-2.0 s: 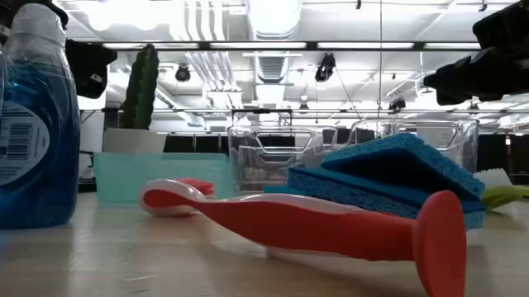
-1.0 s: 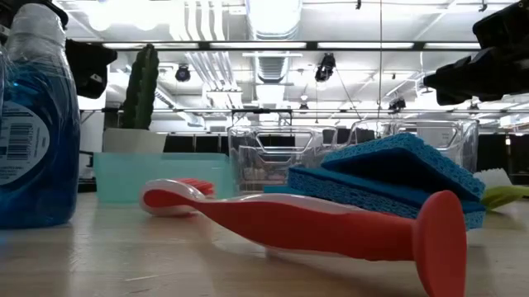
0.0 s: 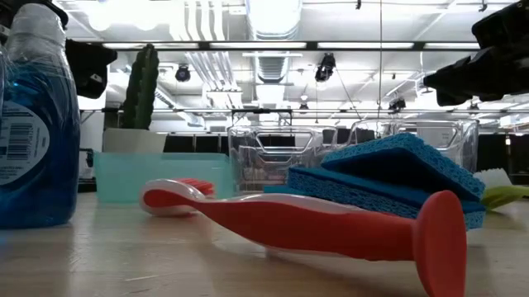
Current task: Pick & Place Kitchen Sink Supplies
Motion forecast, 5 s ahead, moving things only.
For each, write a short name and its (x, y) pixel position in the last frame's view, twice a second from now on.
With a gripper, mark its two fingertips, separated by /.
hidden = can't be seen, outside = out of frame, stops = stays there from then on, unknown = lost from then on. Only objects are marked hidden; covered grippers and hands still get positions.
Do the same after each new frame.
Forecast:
robot's right gripper: (424, 83)/(424, 83) (429, 52)/(429, 52) outside outside outside outside outside outside outside outside outside

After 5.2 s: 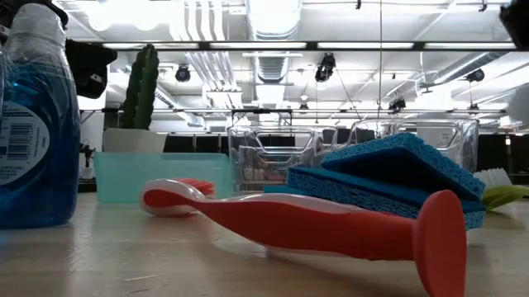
green dish brush with slotted handle: (522, 107) (494, 79) (456, 67) (407, 84) (387, 106) (384, 135) hidden hidden hidden hidden hidden
robot's right gripper: outside (527, 66)/outside (428, 65)/(429, 66) (389, 88)/(390, 88) (370, 105)/(371, 105) (372, 129)/(373, 130) (367, 156)/(368, 156) (380, 179)/(381, 179) (379, 181)/(382, 180) (368, 165)/(375, 165) (365, 126)/(372, 129)

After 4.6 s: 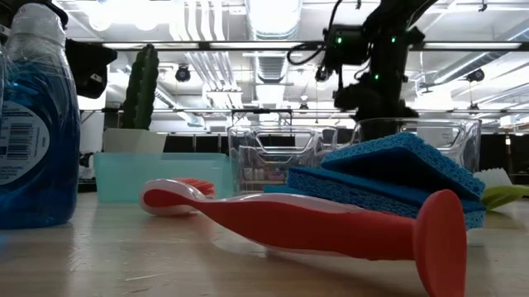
robot's right gripper: (367, 158)/(374, 158) (368, 119)/(374, 123) (386, 94)/(390, 99) (422, 74)/(424, 81) (519, 53)/(518, 63) outside outside outside outside outside outside

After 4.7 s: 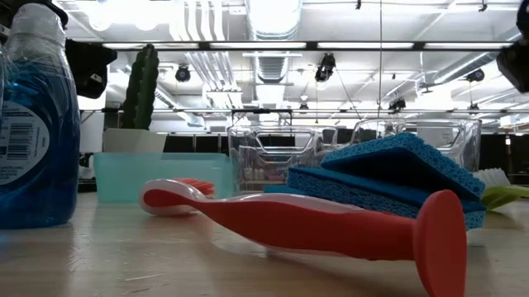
blue dish brush: hidden hidden (408, 58) (390, 83) (378, 119) (374, 137) hidden hidden hidden hidden hidden
robot's right gripper: outside outside (412, 46)/(414, 50) (381, 74)/(383, 76) (366, 106)/(368, 108) (367, 134)/(369, 134) (376, 154)/(378, 154) (374, 152)/(378, 152) (371, 128)/(376, 130) (384, 91)/(387, 95) (443, 60)/(448, 75)

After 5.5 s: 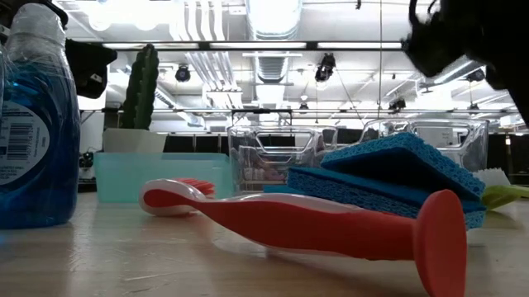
green dish brush: (508, 191) (508, 191) (507, 190) (503, 187) (499, 181) (465, 120) (431, 59) (384, 80) (388, 127) (387, 149) hidden
robot's right gripper: outside outside outside outside outside outside (408, 60)/(410, 65) (374, 81)/(377, 83) (381, 125)/(384, 125) (388, 158)/(391, 157) (391, 171)/(395, 170)

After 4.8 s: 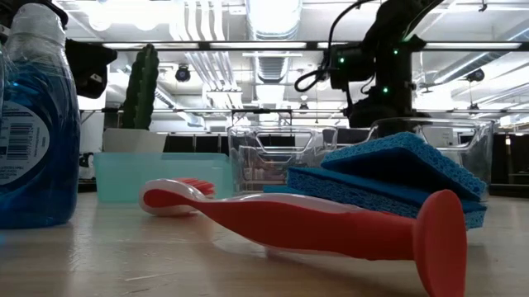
blue sponge: (403, 167) (403, 167) (403, 167) (403, 167) (403, 167) (403, 167) (403, 167) (402, 174) (401, 183) (394, 182) (361, 133)
blue sponge: (386, 198) (386, 198) (386, 198) (386, 198) (386, 198) (386, 198) (386, 198) (388, 200) (390, 206) (383, 206) (375, 202)
robot's right gripper: (392, 170)/(395, 170) (387, 166)/(393, 165) (368, 128)/(374, 131) (336, 85)/(339, 91) (338, 68)/(336, 75) (384, 73)/(377, 88) (433, 115)/(415, 128) (427, 156)/(409, 158) (432, 181)/(417, 179) (411, 191)/(409, 191) (366, 115)/(366, 115)

